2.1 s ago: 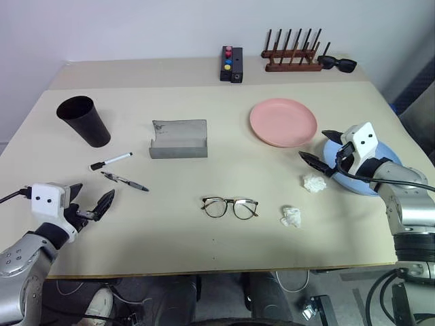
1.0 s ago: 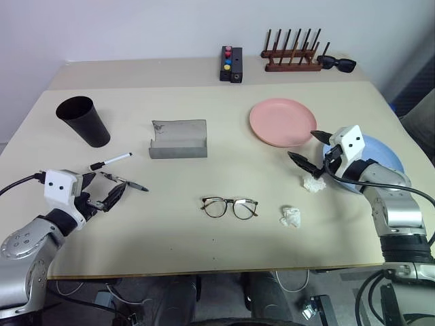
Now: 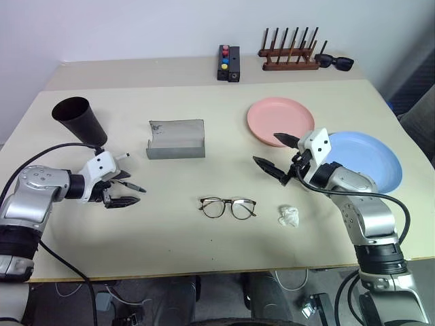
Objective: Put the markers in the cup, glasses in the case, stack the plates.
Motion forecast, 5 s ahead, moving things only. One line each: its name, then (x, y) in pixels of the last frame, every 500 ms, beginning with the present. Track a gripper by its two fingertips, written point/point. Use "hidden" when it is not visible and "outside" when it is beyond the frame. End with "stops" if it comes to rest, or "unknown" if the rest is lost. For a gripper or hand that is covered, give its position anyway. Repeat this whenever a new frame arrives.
dark grey pen: (122, 182) (122, 167) (122, 148) (63, 84) (43, 72) (54, 80) (58, 90) (72, 115) (71, 115) (65, 115) (62, 117)
white marker with black cap: (108, 162) (107, 162) (105, 163) (105, 163) (104, 163) (103, 163) (103, 163) (103, 163) (101, 164) stops
grey glasses case: (176, 140) (175, 140) (174, 141) (173, 141) (173, 141) (172, 141) (172, 141) (172, 141) (170, 141) stops
pink plate: (281, 122) (279, 121) (278, 121) (277, 121) (277, 121) (276, 121) (276, 121) (276, 121) (274, 121) (270, 120) (270, 120)
crumpled white tissue: (289, 216) (287, 216) (285, 215) hidden hidden hidden hidden hidden hidden (279, 213) (279, 213)
left gripper: (130, 175)/(141, 200) (130, 160)/(136, 176) (129, 141)/(132, 146) (62, 74)/(65, 75) (40, 61)/(43, 61) (51, 70)/(55, 70) (49, 76)/(56, 74) (49, 79)/(69, 78) (89, 85)/(107, 93) (109, 152)/(120, 162) (107, 159)/(110, 163)
right gripper: (253, 156)/(273, 134) (224, 169)/(242, 141) (195, 179)/(210, 148) (176, 178)/(191, 145) (169, 170)/(186, 139) (169, 163)/(188, 132) (170, 160)/(190, 130) stops

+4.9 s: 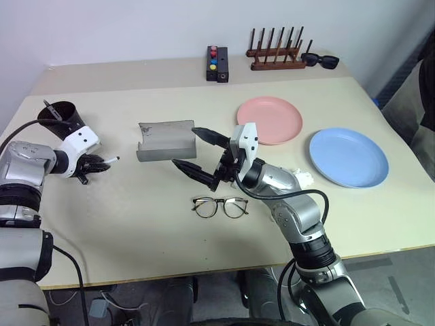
white marker with black cap: (98, 165) (100, 154) (35, 53) (41, 79) (47, 87) hidden hidden hidden hidden hidden hidden
grey glasses case: (167, 141) (168, 141) (171, 141) (171, 141) (171, 141) (170, 141) (168, 141) (166, 139) (168, 151) (177, 174) (179, 175)
left gripper: (107, 162)/(110, 166) (107, 147)/(110, 151) (29, 43)/(37, 43) (36, 71)/(41, 69) (41, 80)/(49, 78) (54, 87)/(79, 88) (140, 112)/(160, 133) (153, 151)/(161, 166) (157, 169)/(160, 175) (160, 187)/(163, 197) (169, 179)/(170, 193)
right gripper: (172, 160)/(191, 129) (171, 162)/(190, 130) (169, 163)/(188, 132) (169, 162)/(188, 131) (169, 162)/(189, 130) (169, 162)/(188, 130) (170, 161)/(189, 130) (170, 160)/(190, 129) (171, 160)/(191, 129) (171, 160)/(190, 129) (194, 175)/(208, 143)

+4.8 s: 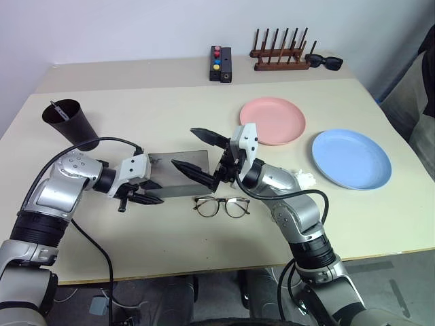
dark grey pen: (67, 119) (70, 118) (70, 118) (74, 116) stops
thin-framed eyeglasses: (222, 207) (223, 207) (224, 206) (226, 206) (228, 207) (221, 202) (201, 188) (181, 175) (183, 179) (181, 181) hidden
left gripper: (163, 187)/(164, 202) (177, 167)/(177, 179) (226, 193)/(223, 204) (230, 198)/(226, 207) (231, 202)/(229, 207) (223, 199)/(222, 203) (204, 187)/(204, 191) (185, 175)/(185, 178) (187, 141)/(188, 151) (184, 131)/(185, 134) (183, 153)/(184, 155)
right gripper: (171, 160)/(190, 130) (229, 198)/(237, 163) (247, 212)/(255, 177) (249, 212)/(257, 177) (253, 209)/(261, 174) (254, 201)/(266, 168) (244, 204)/(255, 172) (234, 208)/(244, 175) (230, 208)/(240, 175) (229, 203)/(240, 171) (231, 192)/(243, 162)

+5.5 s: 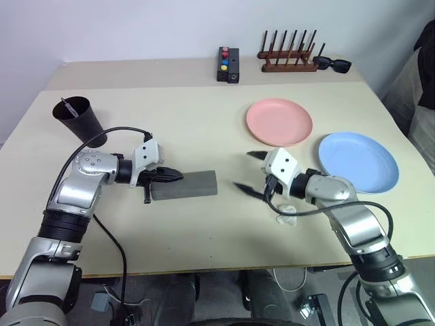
pink plate: (280, 122) (285, 114) (290, 104) (338, 115) (370, 148) (365, 159) stops
crumpled white tissue: hidden hidden hidden (314, 183) (313, 182) (312, 182) (309, 178) (327, 148) (338, 147) (338, 159) (339, 159)
crumpled white tissue: (287, 215) (287, 215) (287, 215) (290, 216) (290, 216) (290, 215) (290, 215) (290, 216) (291, 216) (299, 207) (321, 184)
left gripper: (183, 175)/(184, 177) (199, 162)/(200, 165) (211, 161)/(211, 163) (228, 162)/(229, 165) (249, 170)/(250, 173) (253, 171)/(254, 174) (251, 172)/(251, 175) (250, 173)/(251, 176) (251, 173)/(251, 175) (250, 174)/(251, 176) (249, 176)/(250, 179)
right gripper: (233, 182)/(246, 153) (256, 156)/(267, 137) (274, 142)/(275, 133) (323, 147)/(319, 143) (354, 171)/(352, 167) (323, 180)/(334, 164) (311, 181)/(319, 172) (328, 155)/(333, 151) (339, 148)/(356, 138) (330, 159)/(351, 147) (336, 159)/(351, 150)

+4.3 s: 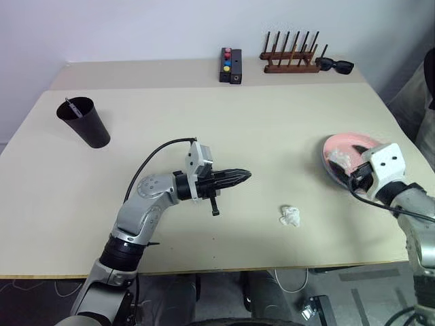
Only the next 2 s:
crumpled white tissue: (290, 216) (312, 193) (334, 170) (354, 162) (363, 163)
left gripper: (251, 173)/(251, 175) (250, 176)/(250, 178) (249, 178)/(249, 180) (240, 174)/(240, 177) (197, 151)/(199, 154)
right gripper: (328, 160)/(351, 145) (333, 159)/(351, 149) (339, 158)/(351, 152) (338, 163)/(350, 158) (296, 157)/(314, 142)

